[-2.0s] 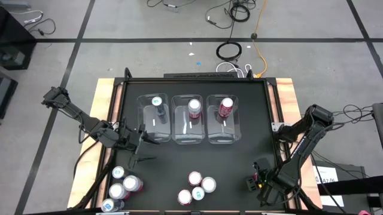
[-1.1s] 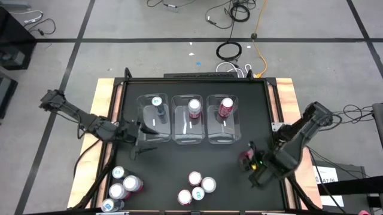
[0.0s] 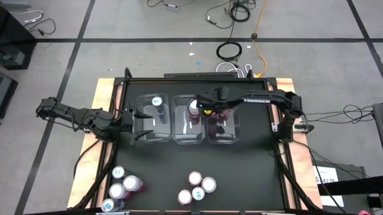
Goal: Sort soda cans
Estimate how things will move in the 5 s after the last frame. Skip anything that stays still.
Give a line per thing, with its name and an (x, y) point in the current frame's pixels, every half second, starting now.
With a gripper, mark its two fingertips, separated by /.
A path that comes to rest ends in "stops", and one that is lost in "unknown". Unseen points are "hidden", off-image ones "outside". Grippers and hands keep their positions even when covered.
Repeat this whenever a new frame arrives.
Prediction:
left gripper: (153, 116)/(153, 131) (153, 115)/(154, 129) (153, 115)/(154, 129) (153, 115)/(154, 129) (153, 115)/(154, 129) (153, 115)/(154, 129) (153, 115)/(154, 129) (153, 117)/(154, 130) (152, 116)/(154, 127) (153, 124)/(155, 133) (155, 140)/(158, 147)
right gripper: (214, 105)/(214, 116) (213, 103)/(213, 114) (213, 103)/(213, 114) (213, 103)/(213, 114) (213, 100)/(213, 115) (211, 95)/(211, 109) (213, 102)/(213, 117) (215, 116)/(215, 131) (212, 134)/(215, 148) (227, 151)/(224, 167) (240, 165)/(234, 182)

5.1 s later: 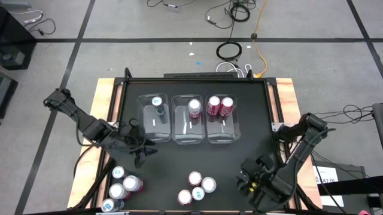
left gripper: (156, 143)/(158, 150) (153, 151)/(155, 158) (142, 153)/(145, 160) (131, 156)/(134, 161) (133, 152)/(138, 156) (131, 156)/(137, 159) (130, 162)/(137, 163) (125, 164)/(133, 169) (124, 166)/(130, 174) (124, 167)/(129, 176) (124, 168)/(126, 177)

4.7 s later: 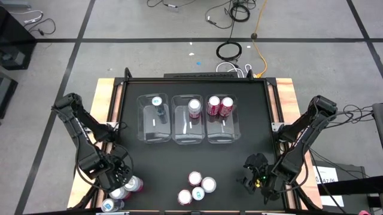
slim blue can: (122, 173) (122, 173) (122, 173) (122, 173) (122, 172) (126, 164) (134, 144) (140, 121) (145, 114) (147, 112) (147, 109)
left gripper: (124, 167)/(128, 177) (124, 168)/(124, 178) (124, 168)/(121, 179) (124, 168)/(121, 179) (124, 168)/(122, 178) (127, 159)/(125, 169) (133, 139)/(131, 150) (138, 116)/(137, 126) (143, 109)/(142, 119) (147, 106)/(145, 116) (147, 105)/(147, 115)
right gripper: (244, 166)/(235, 180) (243, 167)/(235, 181) (243, 167)/(235, 182) (242, 168)/(234, 182) (242, 169)/(234, 183) (241, 168)/(233, 182) (239, 164)/(231, 177) (235, 158)/(226, 169) (232, 155)/(222, 164) (230, 153)/(220, 162) (230, 152)/(218, 160)

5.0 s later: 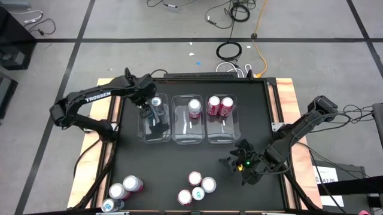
left gripper: (147, 105)/(147, 115) (147, 103)/(147, 113) (147, 102)/(147, 114) (147, 99)/(146, 112) (141, 102)/(140, 113) (128, 113)/(126, 122) (140, 142)/(134, 153) (138, 167)/(130, 177) (138, 176)/(128, 187) stops
right gripper: (230, 152)/(218, 160) (229, 152)/(218, 160) (229, 152)/(218, 160) (229, 152)/(218, 160) (229, 153)/(218, 161) (229, 153)/(218, 163) (232, 159)/(222, 170) (233, 161)/(224, 173) (231, 164)/(222, 175) stops

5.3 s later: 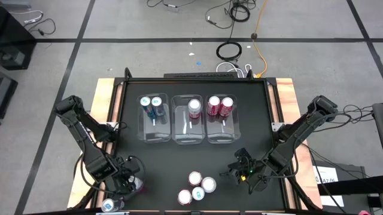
silver and pink can: (133, 184) (133, 184) (134, 184) (135, 185) (135, 185) (135, 185) (135, 186) (135, 187) (135, 186) (146, 171) (163, 148)
left gripper: (137, 176)/(127, 190) (137, 176)/(127, 190) (137, 177)/(128, 190) (138, 177)/(128, 191) (138, 177)/(128, 191) (138, 178)/(129, 192) (138, 179)/(130, 192) (137, 181)/(131, 193) (137, 180)/(131, 192) (148, 165)/(142, 178) (164, 142)/(160, 155)

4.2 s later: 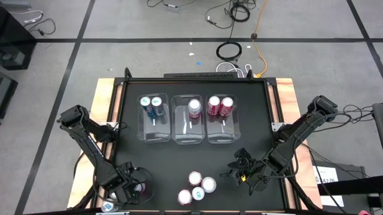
silver and pink can: (135, 185) (153, 162) (170, 139) (184, 118) (182, 113) stops
left gripper: (138, 179)/(132, 191) (154, 156)/(149, 168) (171, 133)/(167, 146) (183, 113)/(181, 126) (182, 108)/(181, 121) (182, 106)/(182, 120) (182, 103)/(182, 121) (180, 100)/(181, 116) (166, 115)/(166, 131) (153, 153)/(145, 168) (138, 178)/(126, 191)
right gripper: (228, 165)/(219, 174) (228, 164)/(219, 174) (228, 164)/(219, 174) (227, 162)/(219, 173) (225, 157)/(216, 167) (225, 156)/(215, 165) (224, 155)/(215, 164) (224, 155)/(215, 164) (224, 157)/(215, 167) (225, 158)/(216, 169) (225, 160)/(217, 171)

